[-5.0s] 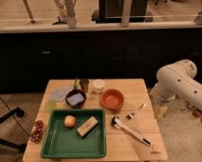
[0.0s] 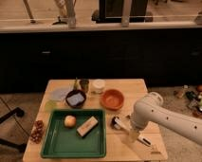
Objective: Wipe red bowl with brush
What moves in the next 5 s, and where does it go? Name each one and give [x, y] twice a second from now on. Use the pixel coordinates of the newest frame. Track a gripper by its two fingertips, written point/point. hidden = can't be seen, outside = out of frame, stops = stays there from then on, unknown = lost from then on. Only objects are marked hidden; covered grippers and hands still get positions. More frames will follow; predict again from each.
robot's right gripper: [131, 141]/[131, 119] [131, 141]/[132, 120] [132, 142]/[133, 122] [133, 137]/[133, 129] [133, 131]/[133, 129] [134, 138]/[134, 124] [135, 143]/[135, 121] [133, 144]/[134, 122] [130, 145]/[131, 124] [129, 140]/[130, 130] [130, 135]/[130, 134]

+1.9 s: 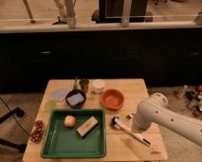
white dish brush with black bristles: [130, 131] [130, 131] [130, 131] [130, 131] [130, 131] [130, 132] [130, 134] [128, 130] [125, 127] [123, 123] [120, 119]
robot's right gripper: [133, 132]/[133, 129] [134, 137]/[133, 125] [136, 143]/[136, 121] [134, 144]/[135, 122] [131, 145]/[132, 124] [129, 141]/[130, 129] [130, 135]/[130, 134] [131, 133]/[131, 132] [133, 131]/[133, 130] [132, 130]/[132, 128] [130, 121]/[130, 119]

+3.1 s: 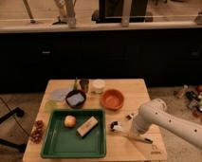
white dish brush with black bristles: [130, 133] [127, 130] [125, 126] [122, 122] [119, 118] [117, 115] [114, 111] [112, 107] [109, 103] [106, 99] [104, 96]
robot's right gripper: [130, 135]/[130, 134] [131, 133]/[131, 132] [132, 131]/[133, 130] [132, 129]/[132, 128] [129, 120]/[129, 118] [125, 114]/[125, 113] [120, 111]/[120, 109] [115, 107]/[115, 106] [111, 105]/[111, 103] [107, 101]/[107, 100] [104, 99]/[104, 97]

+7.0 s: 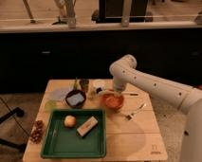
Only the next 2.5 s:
white dish brush with black bristles: [116, 93] [123, 93] [124, 97] [124, 98] [125, 97] [126, 97]
robot's right gripper: [115, 95]/[115, 94] [123, 95]/[123, 94] [125, 99]/[125, 98] [123, 102]/[123, 101] [124, 102]/[124, 101] [125, 100]/[125, 99]

